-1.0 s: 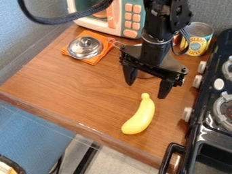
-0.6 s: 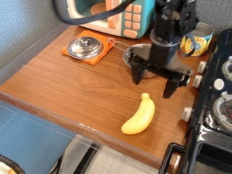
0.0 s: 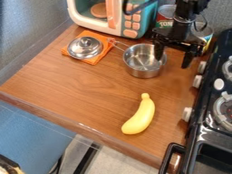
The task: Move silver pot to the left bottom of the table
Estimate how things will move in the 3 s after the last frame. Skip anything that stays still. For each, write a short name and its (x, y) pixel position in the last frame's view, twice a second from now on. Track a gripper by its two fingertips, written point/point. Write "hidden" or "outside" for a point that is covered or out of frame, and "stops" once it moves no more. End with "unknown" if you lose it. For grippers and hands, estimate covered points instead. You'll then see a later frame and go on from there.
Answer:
silver pot with wire handle: (144, 60) (144, 60) (139, 60) (137, 58) (122, 48) (73, 68) (60, 74)
black robot gripper: (158, 60)/(184, 68) (151, 66)/(171, 71) (155, 68)/(161, 71) (154, 64)/(160, 67) (140, 50)/(145, 53) (92, 71)/(98, 73) (77, 77)/(83, 80)

